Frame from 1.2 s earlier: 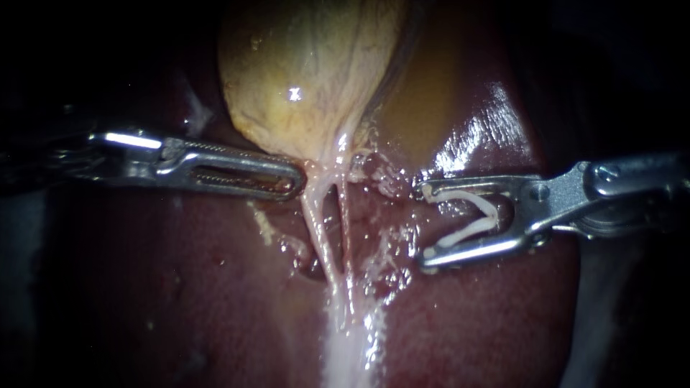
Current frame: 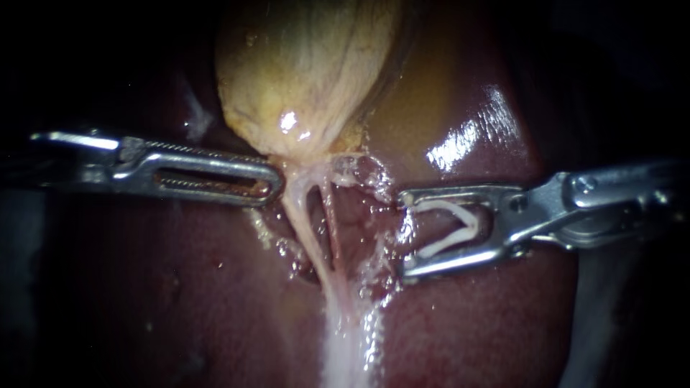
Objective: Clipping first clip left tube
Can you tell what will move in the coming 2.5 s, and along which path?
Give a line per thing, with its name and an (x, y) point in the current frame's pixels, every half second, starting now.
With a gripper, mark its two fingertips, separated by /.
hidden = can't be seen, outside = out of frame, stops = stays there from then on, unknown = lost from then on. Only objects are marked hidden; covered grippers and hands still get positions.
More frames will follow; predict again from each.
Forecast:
white surgical clip: (442, 230) (371, 259) (325, 287) (311, 303) (307, 296) (308, 292)
right gripper: (398, 198)/(401, 274) (331, 230)/(330, 300) (287, 257)/(287, 326) (270, 288)/(271, 334) (264, 295)/(264, 309) (267, 289)/(267, 305)

